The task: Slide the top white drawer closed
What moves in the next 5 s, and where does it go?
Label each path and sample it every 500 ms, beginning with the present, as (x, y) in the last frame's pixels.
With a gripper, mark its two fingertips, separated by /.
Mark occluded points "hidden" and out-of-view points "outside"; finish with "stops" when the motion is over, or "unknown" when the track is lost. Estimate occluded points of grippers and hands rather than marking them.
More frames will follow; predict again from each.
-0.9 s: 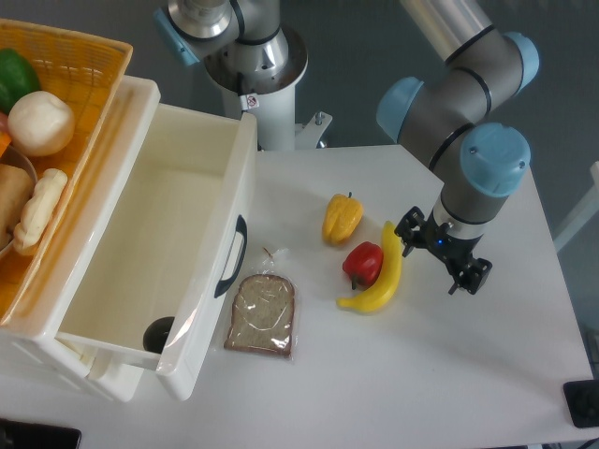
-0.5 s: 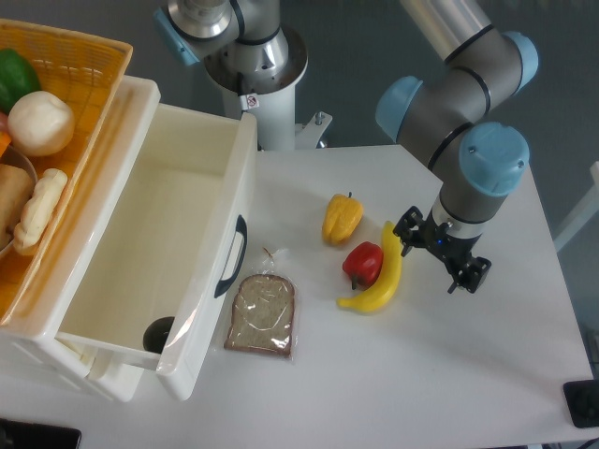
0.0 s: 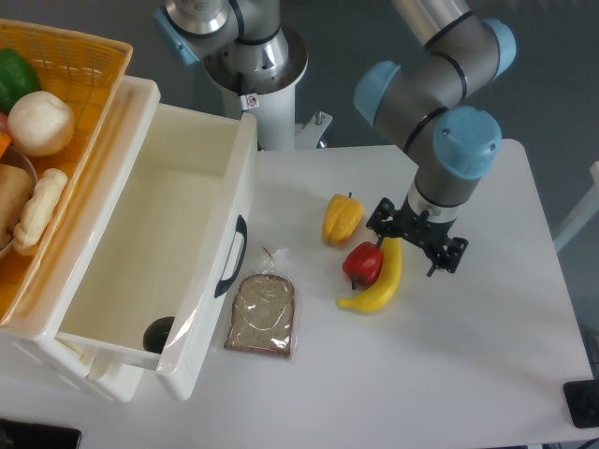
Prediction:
white drawer with black handle: (165, 243) (165, 243) (165, 243) (165, 243) (165, 243) (161, 243) (151, 240) (133, 237) (112, 233) (97, 230) (91, 229)
gripper: (428, 270)/(381, 244) (394, 269)/(352, 248) (329, 269)/(323, 266) (278, 264)/(273, 262) (261, 263)/(256, 261) (248, 262)/(243, 259) (235, 257)/(230, 254) (212, 253)/(207, 249) (187, 250)/(182, 246) (169, 248)/(163, 244) (166, 250)/(158, 243)

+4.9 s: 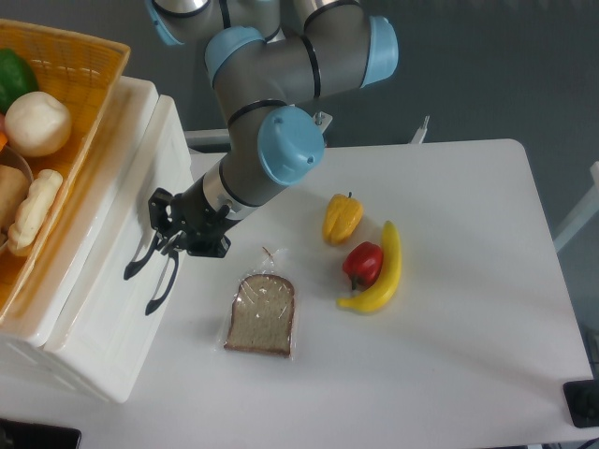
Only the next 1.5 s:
gripper: (165, 249)/(158, 243) (190, 260)/(154, 234) (290, 270)/(239, 242) (420, 276)/(366, 257)

